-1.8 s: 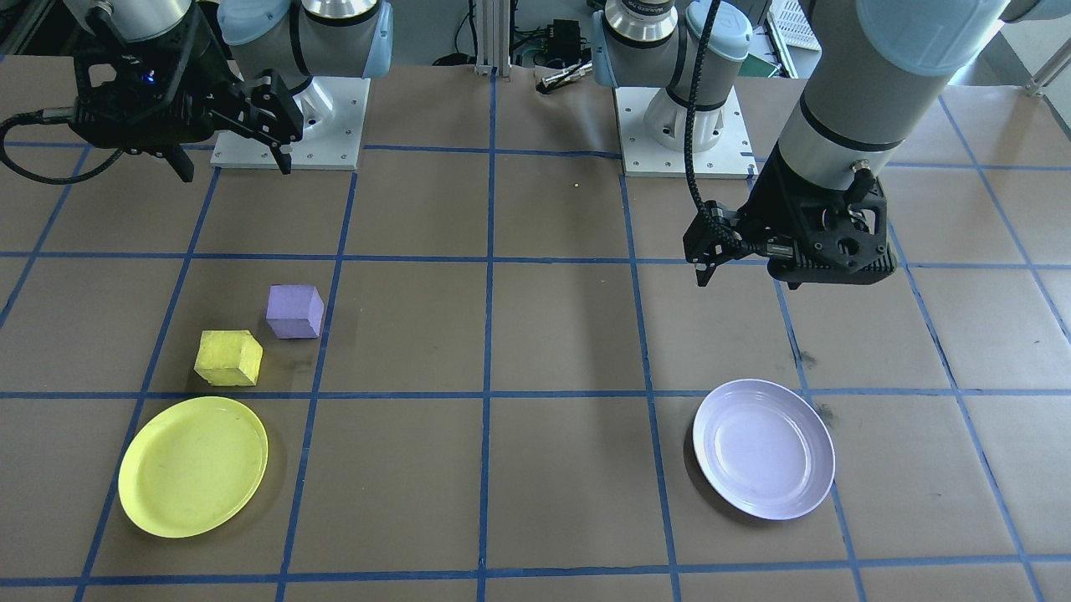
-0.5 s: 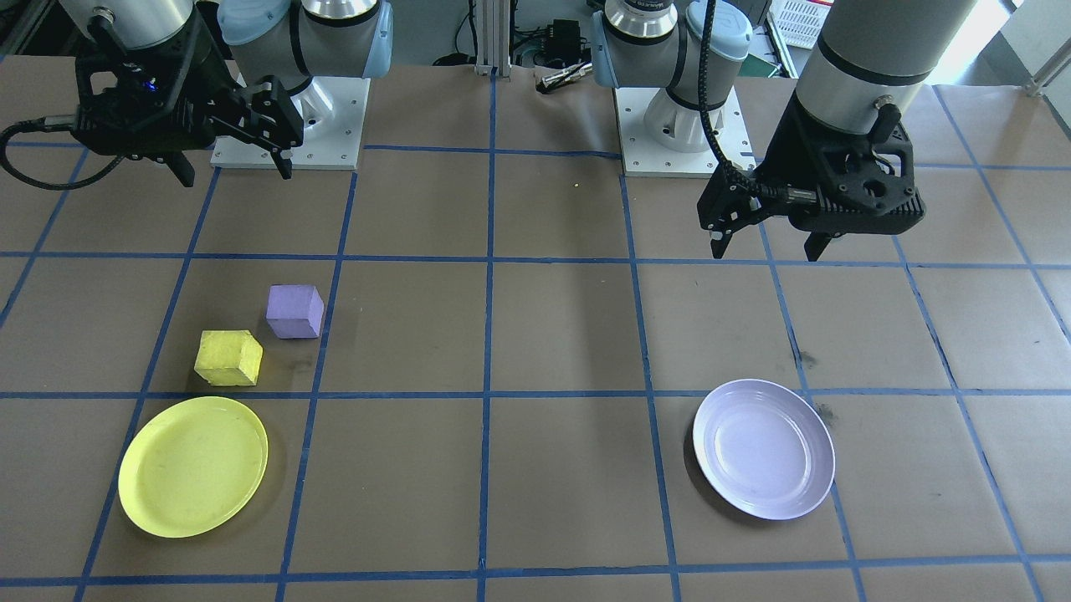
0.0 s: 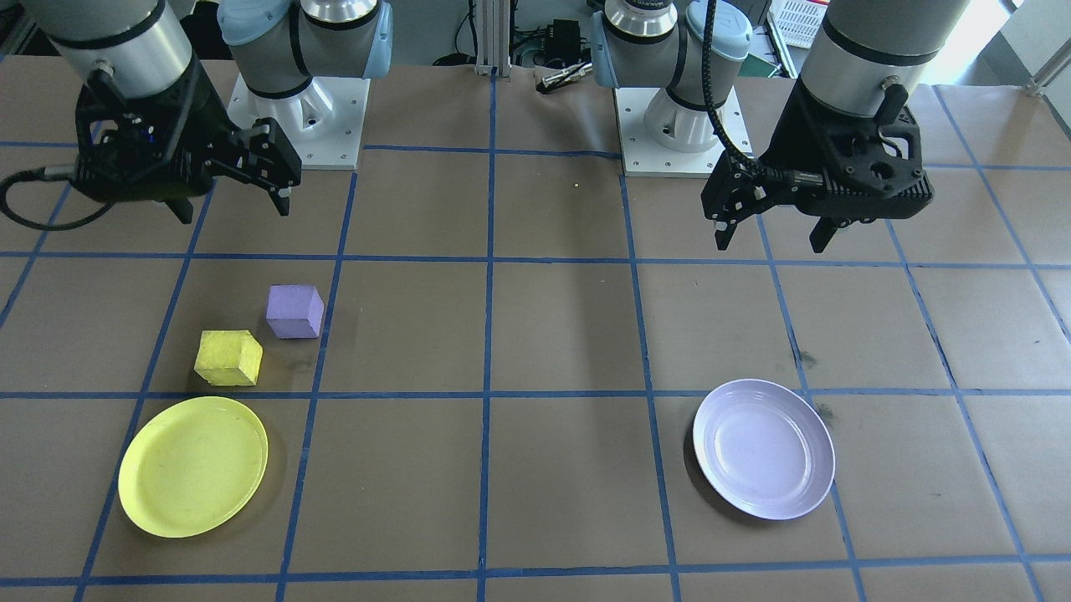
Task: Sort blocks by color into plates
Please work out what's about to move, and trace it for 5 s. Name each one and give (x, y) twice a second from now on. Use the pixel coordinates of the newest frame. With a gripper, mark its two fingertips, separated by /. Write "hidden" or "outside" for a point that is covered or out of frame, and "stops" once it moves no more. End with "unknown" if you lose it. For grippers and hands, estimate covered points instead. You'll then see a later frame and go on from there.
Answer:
yellow block: (228, 358) (228, 358) (228, 358) (228, 358) (226, 359) (205, 378) (185, 397) (177, 418) (189, 444) (192, 453) (192, 453)
robot's left gripper: (812, 246)/(724, 244) (819, 247)/(731, 246) (822, 240)/(733, 239) (820, 239)/(732, 237) (827, 218)/(737, 217) (825, 217)/(736, 216) (823, 224)/(734, 223) (824, 219)/(734, 219) (824, 217)/(735, 216) (828, 216)/(738, 216) (827, 227)/(738, 227)
robot's right gripper: (281, 210)/(193, 217) (210, 323)/(126, 321) (219, 366)/(149, 362) (247, 368)/(183, 367) (240, 366)/(215, 366) (244, 357)/(225, 357) (212, 365)/(188, 365) (192, 426)/(164, 426) (215, 445)/(152, 445) (221, 426)/(158, 426) (288, 326)/(229, 329)

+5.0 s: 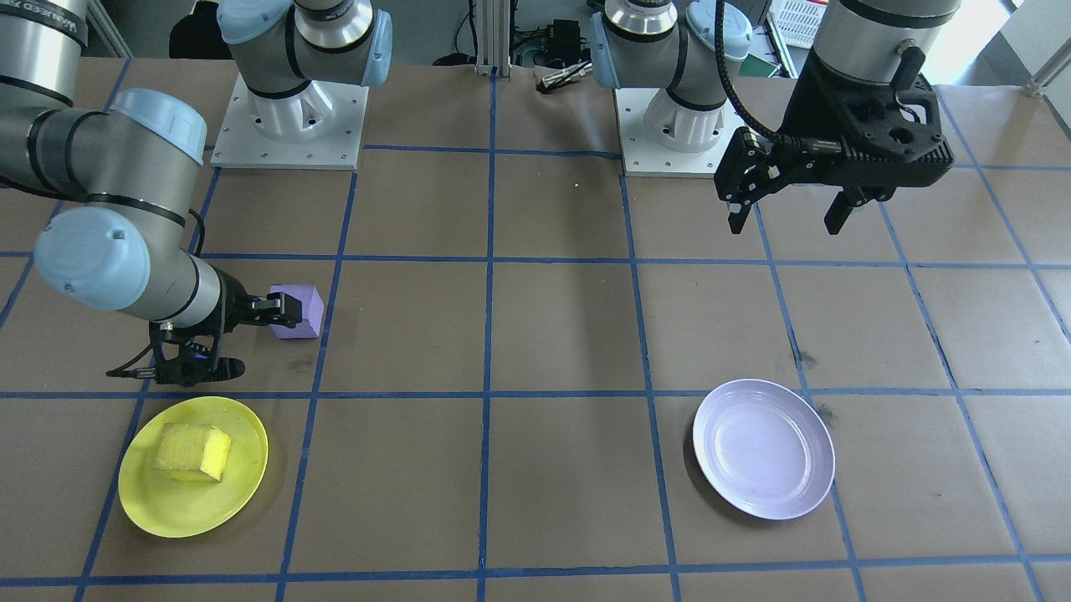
purple block: (295, 311) (295, 311) (295, 311) (299, 312) (373, 321) (447, 330) (509, 335) (551, 331) (568, 329) stops
robot's left gripper: (827, 227)/(738, 227) (823, 235)/(735, 235) (823, 241)/(735, 241) (821, 243)/(734, 244) (819, 250)/(732, 250) (814, 255)/(728, 255) (808, 254)/(723, 254) (788, 256)/(708, 255) (782, 262)/(703, 261) (771, 271)/(694, 270) (770, 273)/(692, 270)
robot's right gripper: (290, 322)/(232, 326) (307, 309)/(258, 314) (314, 317)/(289, 320) (307, 311)/(282, 313) (341, 318)/(314, 317) (435, 318)/(408, 314) (537, 348)/(511, 342) (577, 332)/(550, 327) (590, 332)/(549, 325) (605, 322)/(547, 313) (558, 331)/(495, 322)

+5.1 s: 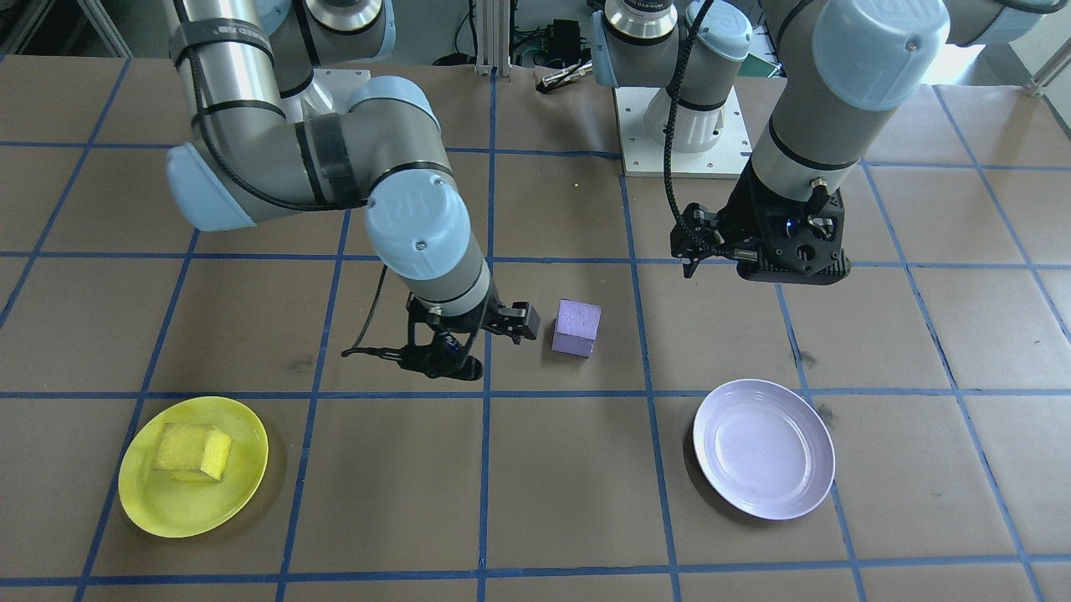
purple block: (576, 328) (576, 328) (576, 328) (576, 328) (576, 328) (576, 328) (576, 328) (577, 325) (605, 337) (673, 374) (741, 410)
robot's left gripper: (767, 275)/(690, 272) (702, 277)/(627, 268) (658, 296)/(589, 282) (630, 325)/(568, 311) (604, 328)/(546, 311) (611, 331)/(555, 316) (594, 332)/(566, 325) (572, 333)/(572, 333) (593, 321)/(593, 321) (704, 358)/(704, 358) (774, 406)/(769, 405)
robot's right gripper: (517, 336)/(452, 325) (369, 285)/(296, 264) (322, 231)/(244, 208) (311, 220)/(229, 199) (311, 211)/(227, 193) stops

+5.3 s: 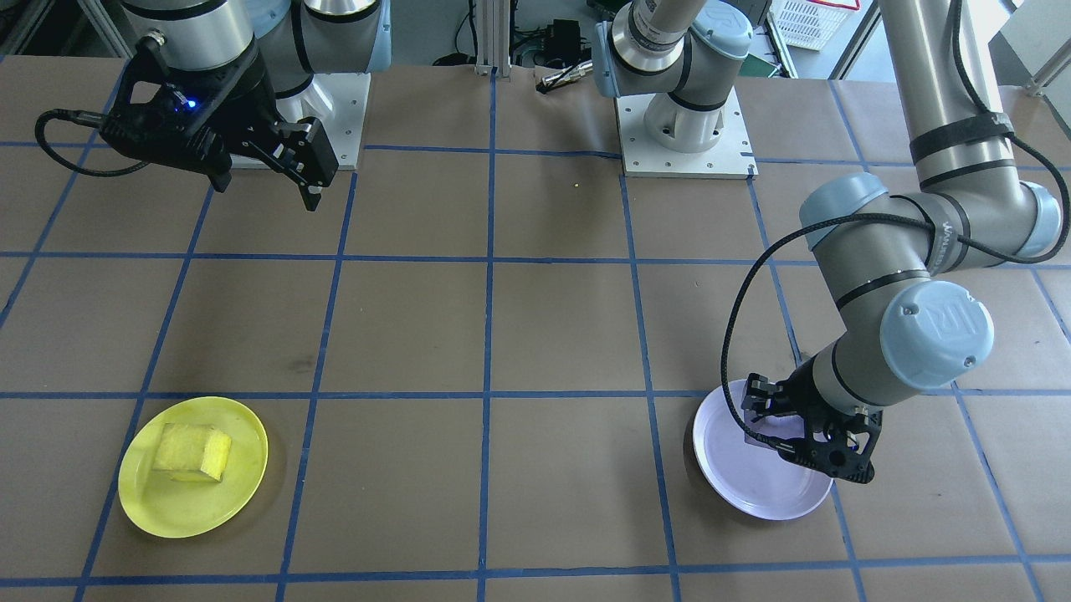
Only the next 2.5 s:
purple block: (778, 430) (773, 446) (770, 458) stops
robot's left gripper: (788, 427)/(760, 419) (809, 443)/(745, 423) (832, 427)/(763, 410) (812, 338)/(735, 333) (782, 280)/(701, 279) (786, 272)/(704, 270)

